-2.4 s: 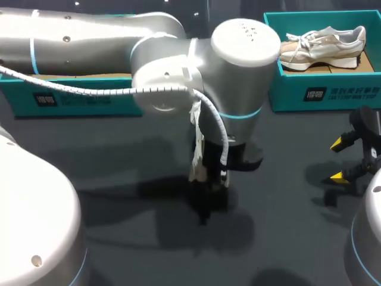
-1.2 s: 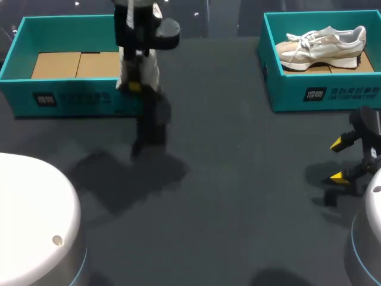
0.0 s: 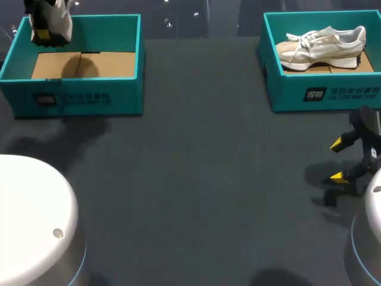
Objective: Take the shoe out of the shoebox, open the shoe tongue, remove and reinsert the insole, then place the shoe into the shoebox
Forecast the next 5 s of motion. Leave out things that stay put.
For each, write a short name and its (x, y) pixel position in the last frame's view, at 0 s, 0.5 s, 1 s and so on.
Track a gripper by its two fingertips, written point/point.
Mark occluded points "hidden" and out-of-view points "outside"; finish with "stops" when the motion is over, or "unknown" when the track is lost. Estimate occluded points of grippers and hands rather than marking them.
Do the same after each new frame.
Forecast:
white and black sneaker: (54, 13) (31, 7) (38, 7) (49, 11) (54, 27) (58, 42) (64, 47) (71, 60) (75, 65) (78, 71) (80, 75)
robot's left gripper: (46, 35)/(45, 38) (15, 25)/(13, 28) (5, 25)/outside outside (1, 28)/outside (3, 39)/outside (15, 52)/(9, 51) (22, 63)/(17, 62) (28, 74)/(23, 73) (33, 83)/(28, 81) (34, 85)/(29, 84)

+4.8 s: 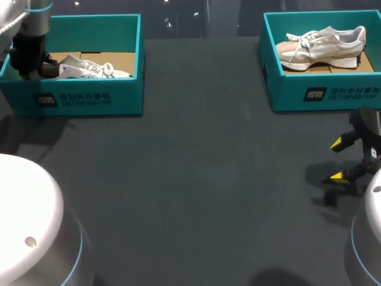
robot's left gripper: (33, 84)/(28, 83) (35, 86)/(26, 84) (45, 75)/(20, 71) (33, 55)/(1, 53) (15, 37)/outside stops
robot's right gripper: (333, 181)/(332, 154) (333, 181)/(332, 154) (333, 181)/(332, 154) (333, 181)/(332, 154) (333, 181)/(332, 154) (334, 174)/(337, 148) (334, 126)/(349, 110) (336, 113)/(353, 98) (341, 71)/(368, 63) (336, 44)/(366, 38) (333, 30)/(364, 23)

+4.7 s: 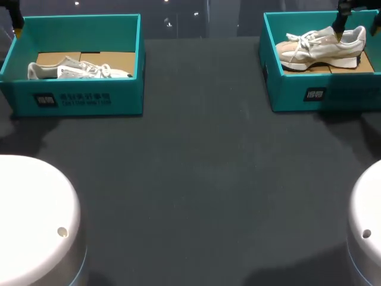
white and beige sneaker: (322, 49) (322, 49) (322, 49) (322, 49) (322, 49) (322, 49) (322, 49) (322, 49) (322, 50) (321, 49) (324, 39)
robot's right gripper: (337, 41)/(368, 35) (333, 22)/(363, 15) (338, 19)/(369, 13) (345, 24)/(375, 18) (347, 34)/(374, 28) (352, 39)/(371, 35) (351, 46)/(369, 43) (353, 49)/(368, 47) (349, 54)/(364, 53) (357, 52)/(362, 52) (364, 40)/(370, 40)

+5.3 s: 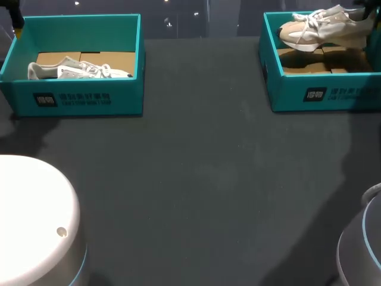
white and beige sneaker: (327, 29) (331, 11) (333, 0) (323, 0) (313, 13) (304, 52) (277, 94) (252, 119) (242, 140) (230, 158) (217, 176)
robot's right gripper: (369, 31)/(374, 30) (377, 9)/outside outside outside (368, 3)/(375, 1) (362, 50)/(370, 48) (338, 86)/(346, 85) (312, 107)/(320, 106) (301, 128)/(309, 127) (283, 152)/(290, 152) (272, 169)/(279, 168)

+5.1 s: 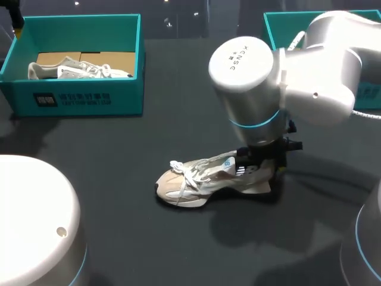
white and beige sneaker: (215, 178) (208, 186) stops
robot's right gripper: (271, 170)/(277, 169) (263, 180)/(270, 179) (261, 183)/(268, 183) (257, 184)/(274, 184) (244, 168)/(278, 165) (247, 161)/(278, 148) (277, 163)/(298, 142) (304, 167)/(307, 142) (317, 174)/(315, 147) (318, 181)/(318, 152) (315, 183)/(315, 154)

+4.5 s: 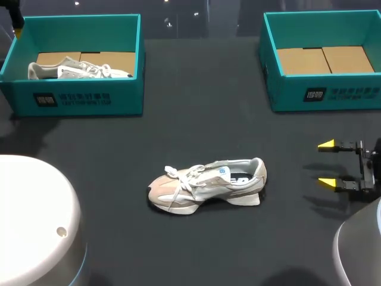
robot's right gripper: (317, 181)/(317, 152) (314, 184)/(314, 155) (307, 185)/(306, 156) (293, 190)/(292, 163) (281, 190)/(280, 164) (268, 196)/(266, 169) (258, 196)/(255, 169) (251, 198)/(247, 171) (246, 199)/(241, 172) (244, 199)/(239, 172) (242, 197)/(239, 173)

